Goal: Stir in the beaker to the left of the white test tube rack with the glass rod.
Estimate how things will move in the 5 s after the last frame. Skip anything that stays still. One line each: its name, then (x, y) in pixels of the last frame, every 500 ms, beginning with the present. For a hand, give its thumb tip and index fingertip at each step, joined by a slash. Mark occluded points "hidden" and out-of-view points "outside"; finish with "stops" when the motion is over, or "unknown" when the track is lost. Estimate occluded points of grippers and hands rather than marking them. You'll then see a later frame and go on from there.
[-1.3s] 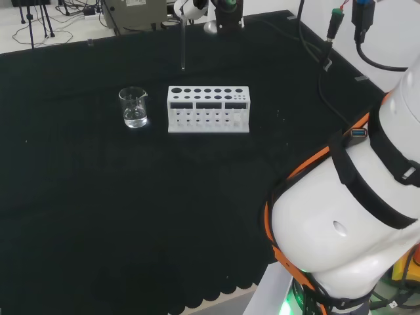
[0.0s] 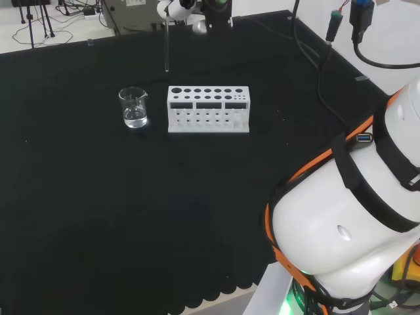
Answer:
glass stirring rod: (167, 40) (156, 40) (144, 40) (133, 39) (131, 47) (128, 54) (125, 62) (130, 70) (136, 74) (136, 78) (133, 80)
five-fingered robot hand: (173, 16)/(165, 15) (162, 14)/(154, 14) (151, 11)/(143, 12) (140, 9)/(133, 10) (138, 17)/(129, 19) (135, 25)/(126, 27) (133, 33)/(123, 35) (138, 41)/(129, 44) (143, 47)/(134, 50) (143, 51)/(135, 55) (139, 53)/(131, 57)

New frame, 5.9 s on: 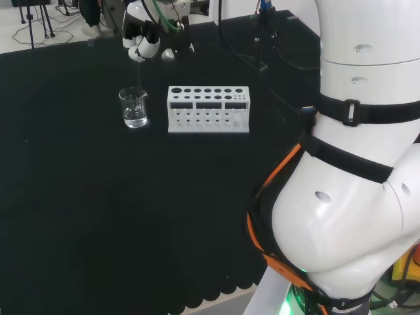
glass stirring rod: (139, 80) (133, 83) (131, 81) (135, 83) (134, 81) (127, 82) (134, 80) (132, 84) (122, 83) (129, 80) (132, 83)
five-fingered robot hand: (144, 53)/(137, 57) (138, 56)/(131, 60) (136, 54)/(129, 58) (140, 56)/(133, 60) (139, 54)/(132, 58) (131, 54)/(124, 58) (139, 54)/(132, 58) (137, 57)/(129, 61) (126, 55)/(119, 60) (134, 53)/(127, 57) (137, 56)/(129, 60)

